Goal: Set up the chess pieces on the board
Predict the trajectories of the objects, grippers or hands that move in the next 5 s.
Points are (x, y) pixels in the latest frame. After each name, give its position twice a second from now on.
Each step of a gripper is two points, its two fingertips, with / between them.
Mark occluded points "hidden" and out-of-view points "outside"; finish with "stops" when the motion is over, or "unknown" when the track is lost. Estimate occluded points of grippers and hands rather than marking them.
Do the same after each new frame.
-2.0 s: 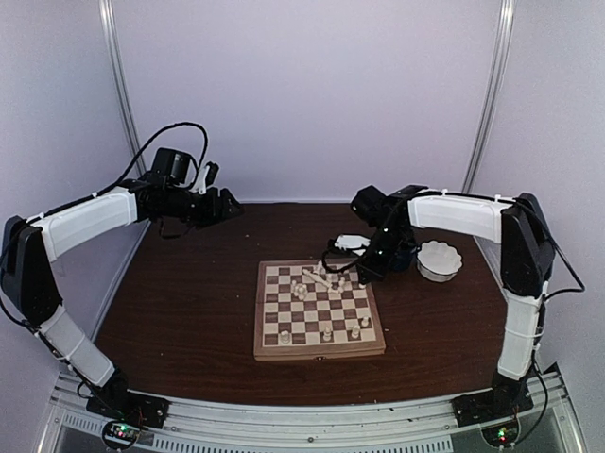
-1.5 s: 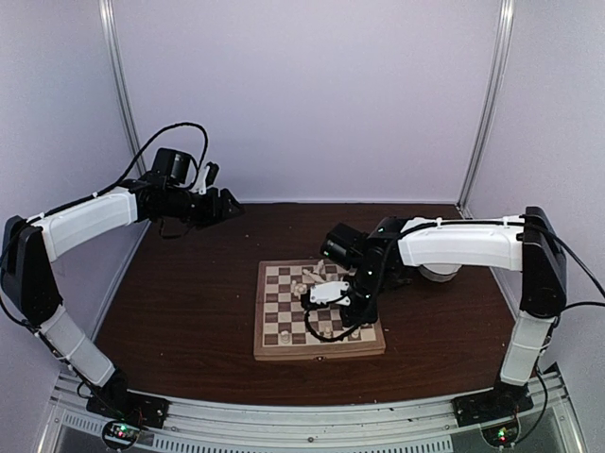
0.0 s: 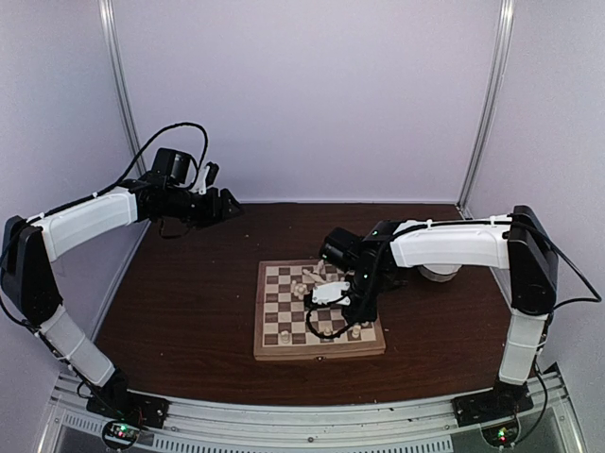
white rook: hidden hidden hidden (340, 288) (340, 288) (340, 288) (344, 288) (369, 292) (384, 327) (372, 336) hidden
robot's right gripper: (351, 321)/(351, 316) (351, 321)/(351, 317) (347, 305)/(348, 296) (345, 280)/(348, 272) (337, 281)/(340, 275) (339, 286)/(341, 281) (343, 287)/(345, 283) (369, 285)/(370, 282) (377, 327)/(377, 323) (370, 335)/(369, 331) (368, 333)/(368, 326)

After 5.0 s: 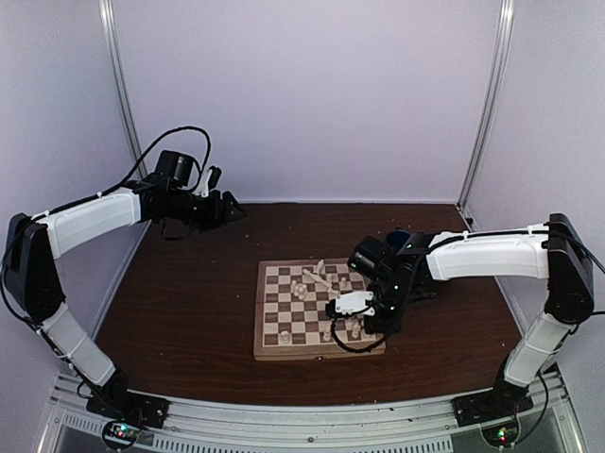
white pawn: (343, 281) (343, 281) (343, 281) (343, 281) hidden (346, 294) (343, 315) (337, 323) stops
robot's right gripper: (368, 333)/(368, 326) (362, 314)/(363, 304) (346, 285)/(350, 273) (342, 280)/(347, 270) (345, 283)/(347, 280) (352, 284)/(353, 281) (344, 316)/(344, 313) (339, 323)/(339, 320) stops

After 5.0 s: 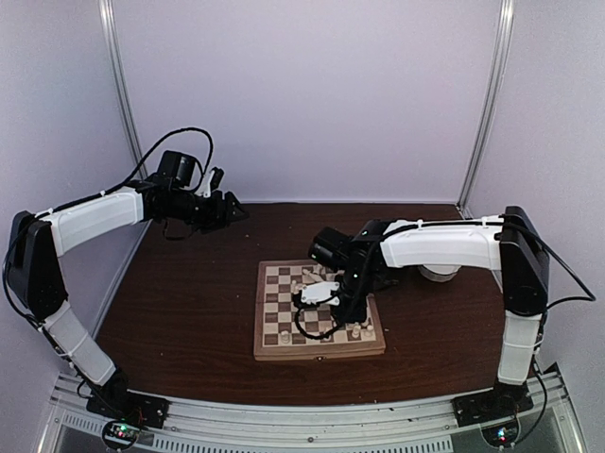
white pawn: (329, 278) (329, 278) (329, 278) (329, 278) (329, 278) (330, 278) (334, 277) (335, 282) (321, 316) (322, 324) (323, 325)
robot's right gripper: (339, 324)/(339, 320) (341, 323)/(341, 320) (342, 326)/(342, 317) (342, 267)/(345, 261) (331, 277)/(336, 269) (331, 279)/(333, 275) (330, 277)/(331, 275) (335, 280)/(336, 278) (323, 317)/(323, 314) (324, 320)/(324, 318) (325, 322)/(325, 319)

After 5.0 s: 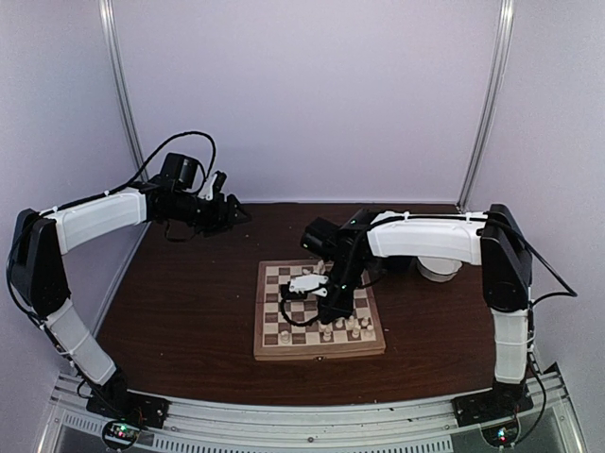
robot's left gripper: (233, 227)/(250, 218) (233, 227)/(250, 218) (233, 228)/(251, 219) (234, 228)/(251, 220) (235, 227)/(252, 219) (235, 226)/(252, 217) (235, 226)/(252, 217) (235, 226)/(252, 217) (235, 226)/(252, 217) (235, 226)/(252, 217) (272, 229)/(290, 234)
robot's right gripper: (325, 322)/(325, 319) (327, 324)/(328, 317) (332, 283)/(334, 276) (336, 286)/(339, 279) (310, 271)/(313, 266) (300, 291)/(301, 286) (299, 293)/(301, 287) (301, 296)/(303, 287) (301, 297)/(303, 289) (296, 295)/(299, 286) (360, 238)/(366, 227)

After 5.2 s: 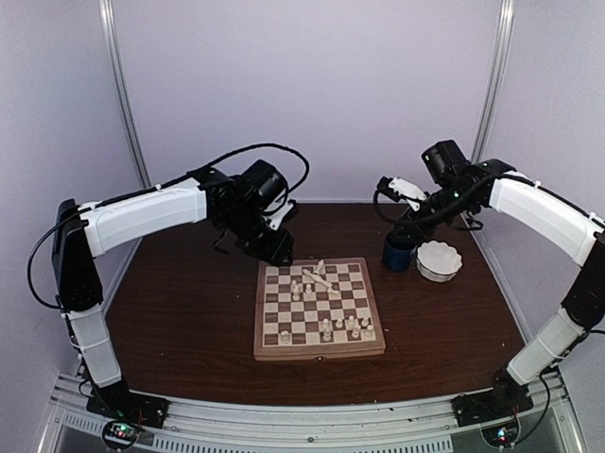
white rook: (296, 295) (296, 295) (295, 295) (294, 295) (278, 298) (259, 312) (263, 335) (268, 339) stops
robot's left gripper: (273, 257)/(290, 263) (283, 286)/(300, 292) (291, 290)/(302, 294) (291, 291)/(298, 294) (284, 289)/(288, 291) (253, 317)/(257, 319) (264, 326)/(268, 329) (268, 337)/(271, 339) stops
robot's right gripper: (390, 238)/(398, 229) (400, 243)/(408, 234) (398, 244)/(406, 235) (398, 245)/(406, 235) (398, 245)/(405, 235) (396, 248)/(403, 238) stops

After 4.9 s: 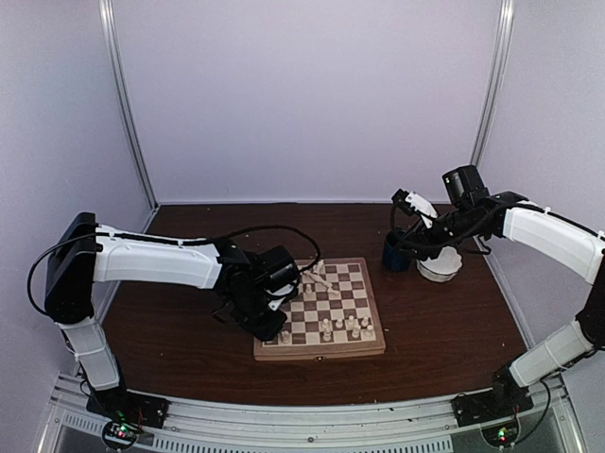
white pawn: hidden hidden (294, 285) (294, 285) (294, 285) (284, 284) (278, 299) (272, 314) (268, 327) (268, 327) hidden
robot's left gripper: (267, 334)/(272, 337) (267, 300)/(284, 310) (282, 273)/(295, 278) (286, 276)/(296, 279) (290, 284)/(297, 285) (281, 280)/(285, 282) (266, 307)/(269, 309) (269, 315)/(273, 317) (269, 322)/(272, 324) (271, 323)/(274, 324) (267, 325)/(276, 330)

